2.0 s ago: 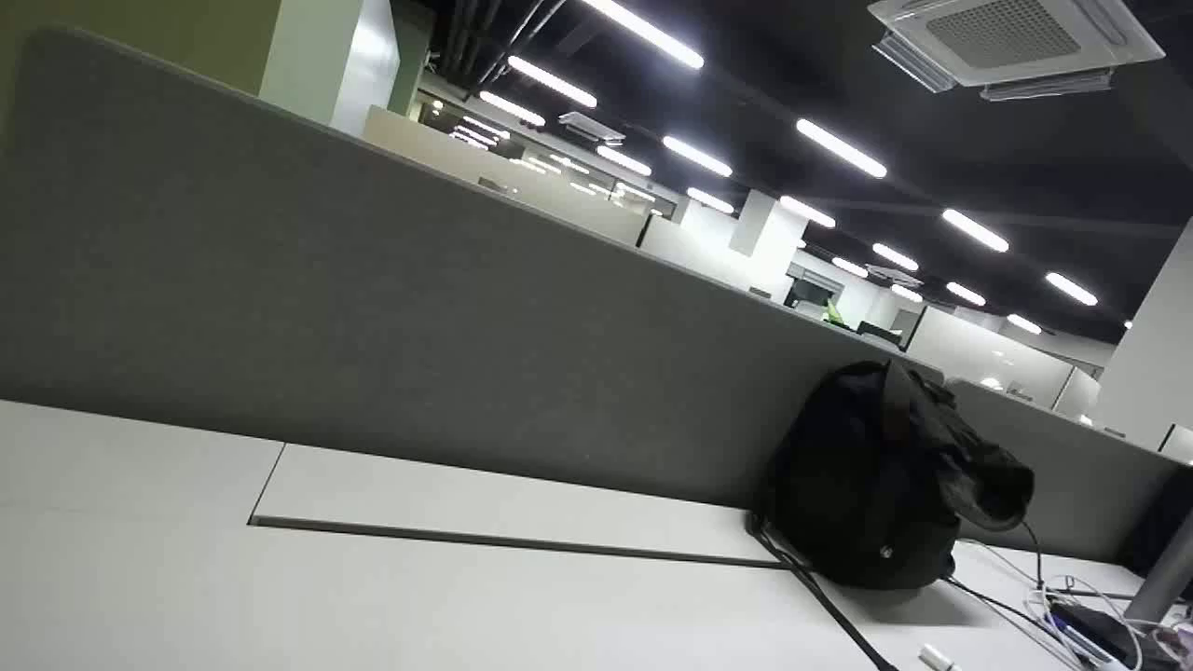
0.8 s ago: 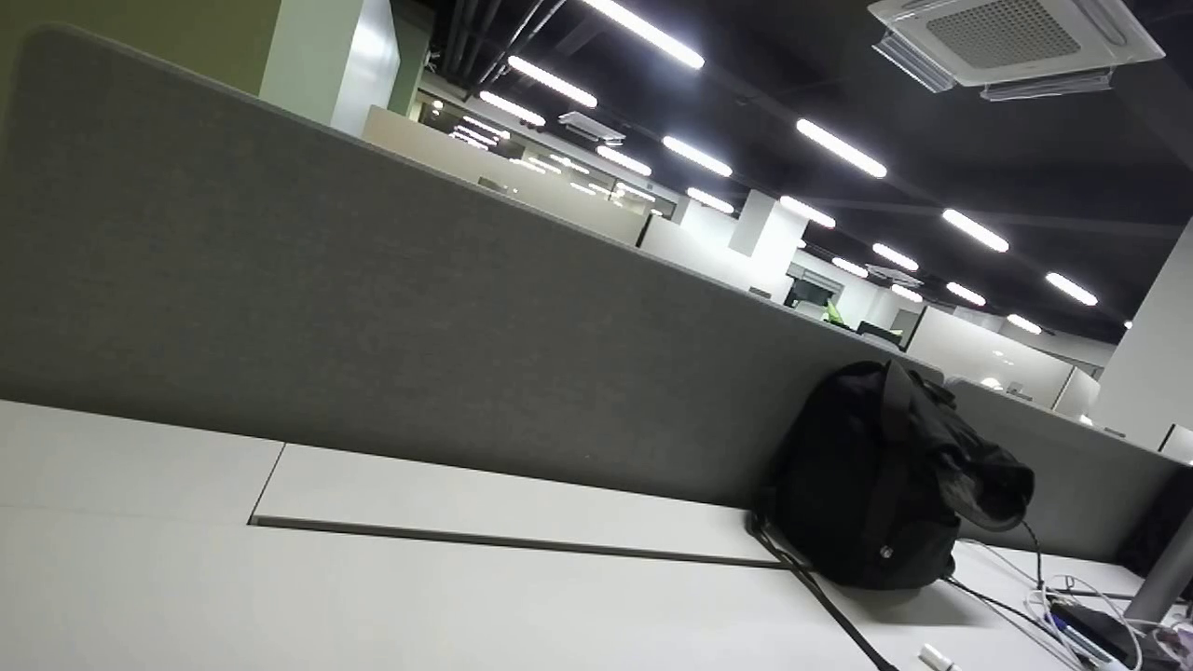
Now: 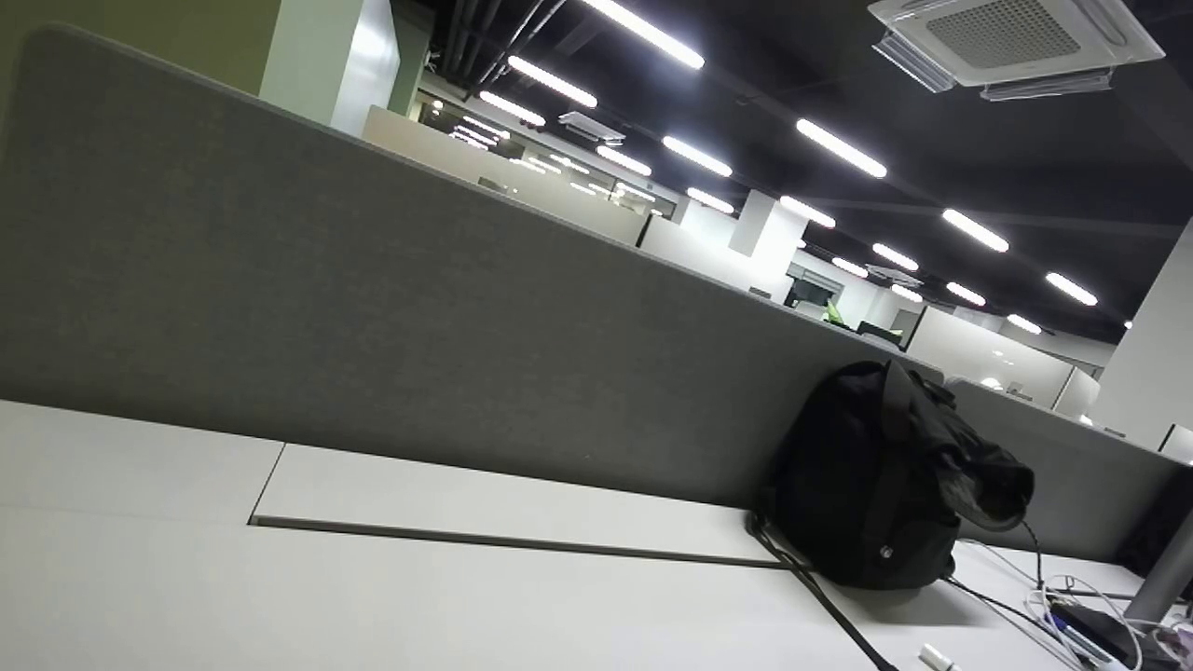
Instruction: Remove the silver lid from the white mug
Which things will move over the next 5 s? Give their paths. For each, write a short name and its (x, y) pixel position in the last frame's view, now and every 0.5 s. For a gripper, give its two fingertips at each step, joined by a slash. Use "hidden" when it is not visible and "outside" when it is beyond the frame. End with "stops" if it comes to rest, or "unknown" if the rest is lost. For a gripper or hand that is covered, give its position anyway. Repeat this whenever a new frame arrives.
gripper: outside outside outside outside outside outside outside outside/(1185, 555) (1180, 630)/(1138, 627) (1116, 620)/(1116, 620) (1126, 635)/(1126, 635)

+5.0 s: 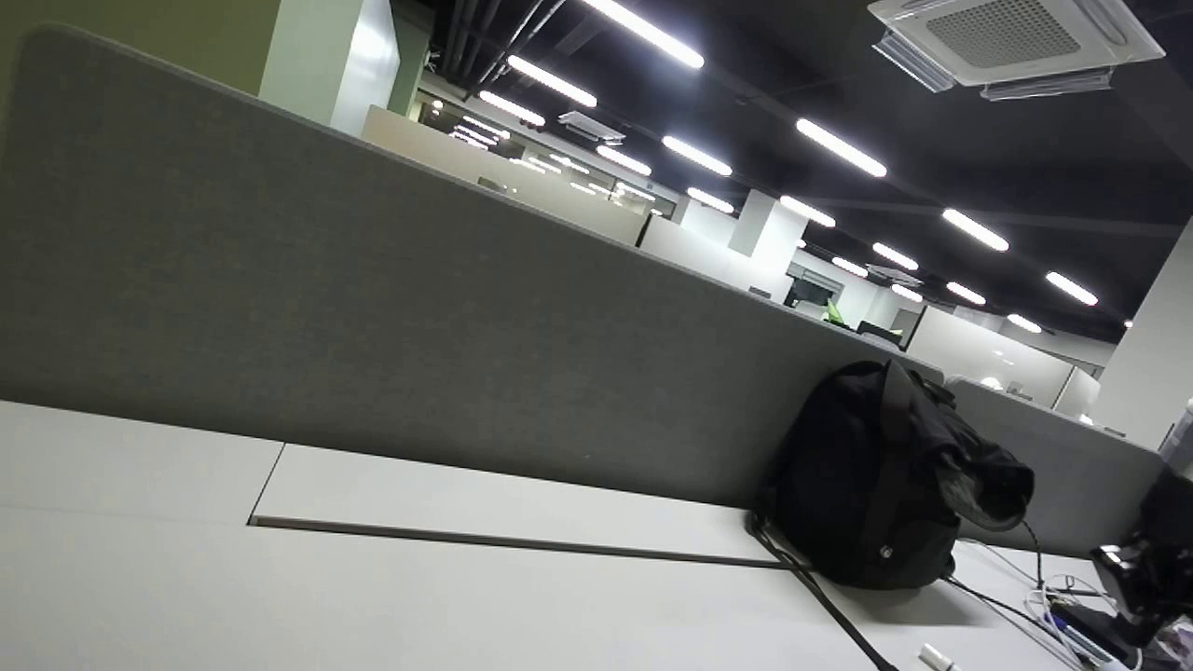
gripper: (1126, 635)/(1126, 635) (1126, 635)/(1126, 635) (1125, 634)/(1124, 634) (1071, 669)/(1070, 669) outside outside outside outside outside outside outside

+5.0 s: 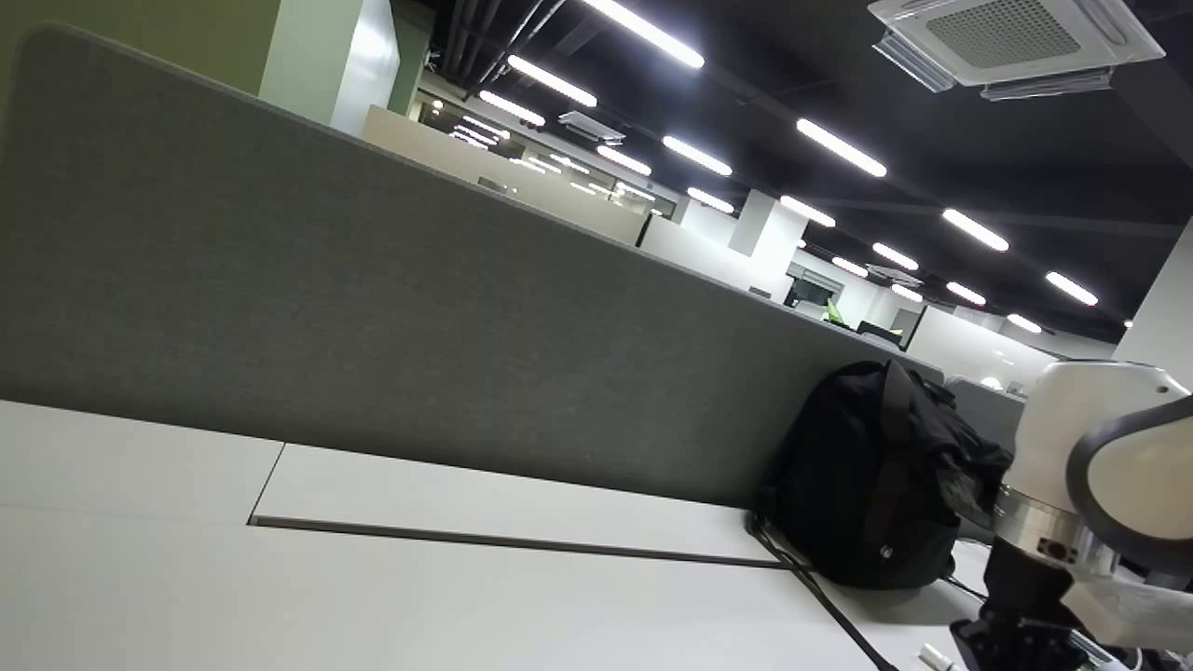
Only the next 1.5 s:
gripper: outside outside (1005, 621)/(1004, 621) (1028, 587)/(996, 587)

